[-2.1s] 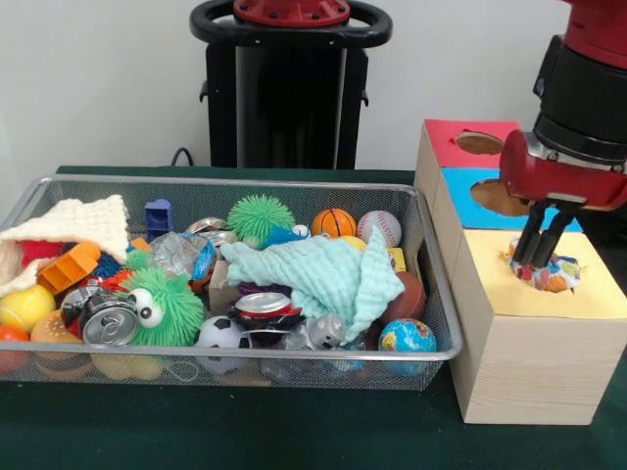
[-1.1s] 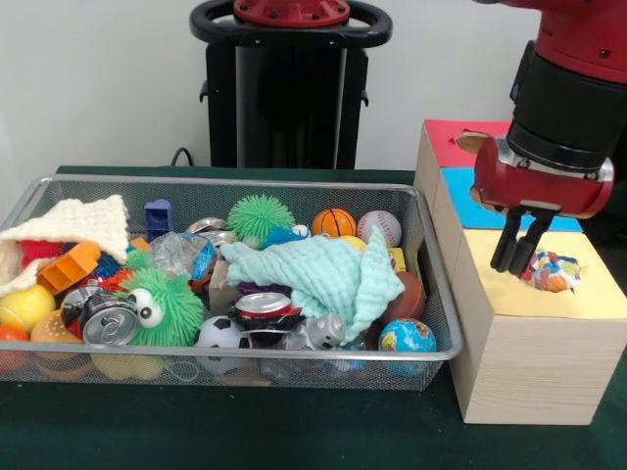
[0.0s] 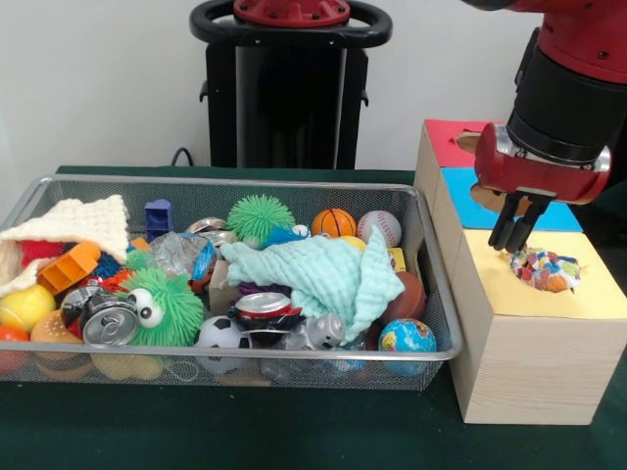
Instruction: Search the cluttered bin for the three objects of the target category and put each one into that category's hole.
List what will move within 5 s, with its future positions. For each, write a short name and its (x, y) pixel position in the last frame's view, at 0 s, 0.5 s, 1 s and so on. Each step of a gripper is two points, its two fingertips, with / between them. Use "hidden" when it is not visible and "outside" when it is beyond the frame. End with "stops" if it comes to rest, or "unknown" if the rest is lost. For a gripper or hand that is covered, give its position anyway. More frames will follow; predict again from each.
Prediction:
gripper: (496, 247)/(496, 247) (499, 247)/(499, 247) (502, 250)/(502, 250) (500, 260)/(500, 260) (501, 263)/(501, 263) (503, 264)/(503, 264) (504, 265)/(504, 265) (509, 264)/(509, 264) (511, 264)/(511, 264) (523, 264)/(523, 264) (538, 261)/(538, 261)

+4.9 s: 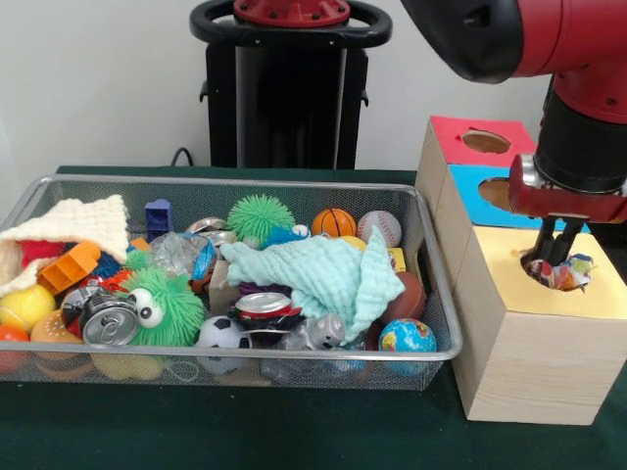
gripper: (539, 261)/(539, 261) (531, 275)/(531, 275) (536, 312)/(536, 312) (534, 305)/(534, 305) (545, 264)/(545, 264) (548, 232)/(548, 232) (471, 243)/(471, 243) (374, 226)/(374, 226) (342, 202)/(342, 202) (365, 205)/(365, 205) (395, 209)/(395, 209)

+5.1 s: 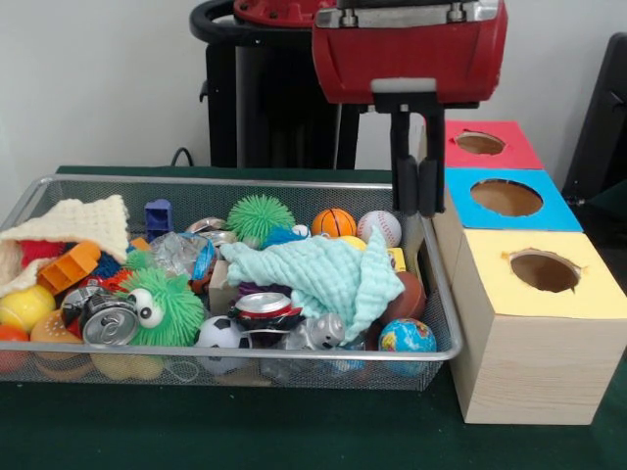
gripper: (402, 212)/(402, 212) (408, 242)/(408, 242) (404, 278)/(385, 277) (428, 282)/(364, 278) (419, 259)/(358, 255) (369, 274)/(316, 269) (331, 303)/(284, 297) (325, 269)/(283, 262) (326, 242)/(286, 234) (340, 305)/(301, 300) (349, 317)/(313, 313)

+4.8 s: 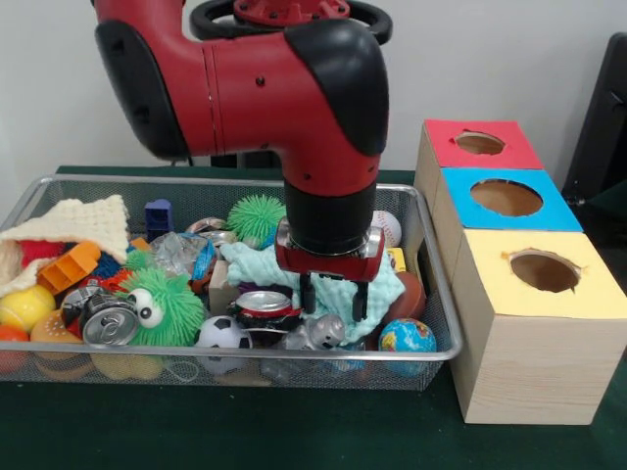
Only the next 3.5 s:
mint green towel: (323, 279) (323, 277) (315, 274) (305, 266) (274, 271) (204, 324) (205, 350) (205, 350)
gripper: (347, 315)/(310, 311) (346, 314)/(312, 310) (322, 312)/(322, 312) (307, 280)/(307, 280) (260, 245)/(260, 245) (198, 224)/(163, 215) (99, 200)/(99, 200) (118, 152)/(118, 152)

